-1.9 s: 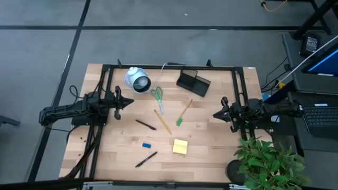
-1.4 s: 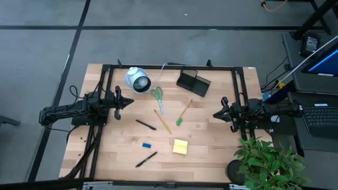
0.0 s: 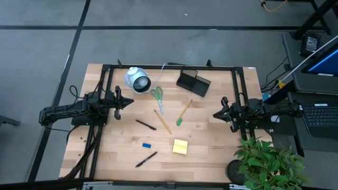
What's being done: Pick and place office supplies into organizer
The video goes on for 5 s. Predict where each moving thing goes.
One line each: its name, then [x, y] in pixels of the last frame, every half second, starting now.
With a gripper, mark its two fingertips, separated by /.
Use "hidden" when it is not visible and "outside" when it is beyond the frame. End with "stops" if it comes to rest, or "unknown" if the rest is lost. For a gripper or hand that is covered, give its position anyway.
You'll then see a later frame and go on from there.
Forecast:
robot's left gripper: [134, 101]/[134, 101] [134, 101]/[134, 101] [134, 101]/[134, 101] [134, 101]/[134, 101] [134, 101]/[134, 101] [134, 101]/[134, 101] [133, 101]/[133, 101] [139, 102]/[139, 102] [142, 108]/[142, 108] [145, 113]/[145, 113] [150, 118]/[150, 118]
robot's right gripper: [214, 117]/[213, 116] [214, 117]/[213, 116] [214, 117]/[213, 116] [214, 117]/[213, 116] [213, 117]/[213, 116] [213, 113]/[212, 112] [213, 110]/[213, 109] [213, 106]/[213, 106] [209, 108]/[208, 108] [205, 112]/[205, 111] [203, 120]/[203, 120]

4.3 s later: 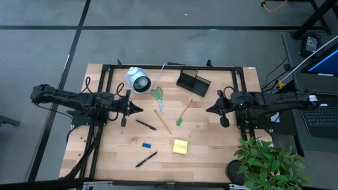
robot's left gripper: [143, 111]/[143, 111] [148, 118]/[148, 118] [152, 120]/[152, 120] stops
robot's right gripper: [206, 111]/[206, 111] [203, 116]/[203, 116] [201, 122]/[201, 121] [198, 125]/[197, 120] [197, 128]/[197, 122] [197, 129]/[197, 123] [196, 130]/[196, 123] [197, 130]/[197, 123] [198, 129]/[198, 124] stops

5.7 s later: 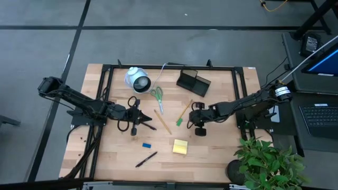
robot's right gripper: [190, 122]/[190, 119] [182, 106]/[182, 103] [184, 86]/[185, 83] [184, 81]/[185, 79] [185, 80]/[187, 78] [182, 81]/[183, 79] [183, 83]/[185, 80] [183, 82]/[184, 80] [183, 82]/[184, 79] [183, 83]/[185, 78] [181, 81]/[184, 76]

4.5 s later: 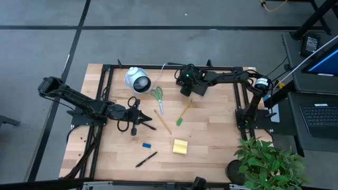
robot's left gripper: [152, 120]/[152, 120] [152, 120]/[152, 120] [152, 120]/[152, 120] [147, 119]/[147, 119] [144, 125]/[144, 125] [145, 129]/[145, 129] [146, 128]/[145, 131] [143, 123]/[143, 128] [144, 122]/[143, 127] [143, 124]/[143, 127] [143, 126]/[143, 127]
robot's right gripper: [183, 83]/[185, 78] [181, 81]/[184, 76] [175, 86]/[175, 85] [171, 107]/[171, 107] [174, 118]/[174, 117] stops

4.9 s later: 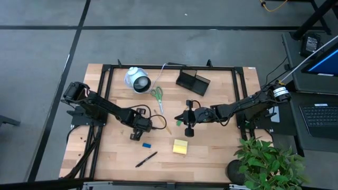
black pen: [146, 125] [148, 124] [155, 116] [159, 111] [159, 112] [166, 118] [167, 117] [169, 116] stops
robot's left gripper: [143, 126]/[143, 127] [147, 124]/[147, 125] [154, 115]/[154, 115] [158, 112]/[158, 112] [159, 113]/[159, 113] [165, 118]/[165, 118] [169, 116]/[169, 117] stops
robot's right gripper: [174, 119]/[175, 118] [174, 119]/[174, 118] [174, 119]/[174, 118] [175, 118]/[175, 117] [174, 120]/[174, 119] [173, 117]/[173, 116] [173, 117]/[172, 115] [172, 120]/[172, 113] [170, 120]/[170, 113] [169, 117]/[168, 111] [169, 115]/[169, 113]

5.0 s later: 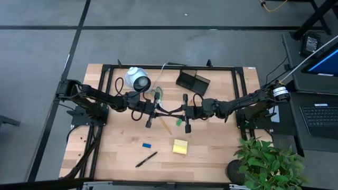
black pen: [170, 114] [170, 113] [170, 112] [178, 99] [186, 85] [191, 76] [191, 76] [188, 77] [186, 78] stops
robot's left gripper: [170, 114]/[170, 115] [170, 113]/[170, 115] [170, 109]/[169, 114] [164, 109]/[163, 112] [163, 114]/[163, 114] stops
robot's right gripper: [169, 115]/[169, 113] [169, 115]/[169, 114] [169, 114]/[169, 112] [172, 98]/[172, 97] [180, 72]/[180, 71] [187, 62]/[188, 61] [186, 61]/[186, 61] [184, 65]/[185, 64] [183, 67]/[185, 65] [181, 66]/[185, 63] [177, 71]/[180, 66]

